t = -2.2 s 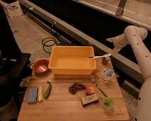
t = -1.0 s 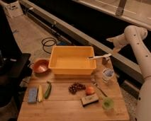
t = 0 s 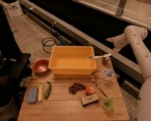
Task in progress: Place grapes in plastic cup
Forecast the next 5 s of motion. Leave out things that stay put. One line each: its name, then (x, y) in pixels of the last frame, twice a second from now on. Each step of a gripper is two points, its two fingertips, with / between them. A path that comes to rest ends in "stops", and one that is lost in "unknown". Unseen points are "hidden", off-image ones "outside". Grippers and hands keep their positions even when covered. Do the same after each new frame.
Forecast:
robot's right gripper: (112, 55)/(107, 41) (113, 52)/(106, 39) (112, 59)/(104, 46) (111, 65)/(101, 52) (110, 64)/(99, 52) (105, 68)/(91, 58) (97, 71)/(82, 62) (97, 71)/(83, 62) (95, 73)/(80, 66) (90, 78)/(74, 71) (82, 84)/(67, 76)

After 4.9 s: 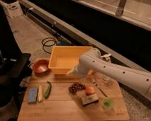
bunch of dark red grapes: (76, 88) (76, 88) (76, 88) (76, 88) (75, 88) (75, 88) (75, 87) (80, 85) (87, 82) (94, 80) (100, 81)
robot's right gripper: (83, 83)/(68, 75) (82, 83)/(67, 75) (81, 87)/(67, 77) (81, 88)/(69, 78) (82, 88)/(72, 80) (79, 87)/(76, 84) (78, 85)/(77, 84) (76, 80)/(75, 79) (82, 75)/(81, 74) (96, 75)/(95, 74) (98, 75)/(97, 75)

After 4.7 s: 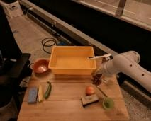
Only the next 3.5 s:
bunch of dark red grapes: (97, 79) (102, 82) (107, 86) (109, 90) (111, 96) (111, 98) (110, 100) (110, 102)
robot's right gripper: (98, 75)/(97, 75) (98, 75)/(97, 75) (104, 79)/(103, 78) (112, 86)/(111, 85) (113, 91)/(112, 90) (114, 95)/(113, 94) (116, 101)/(109, 92) (116, 105)/(107, 92)

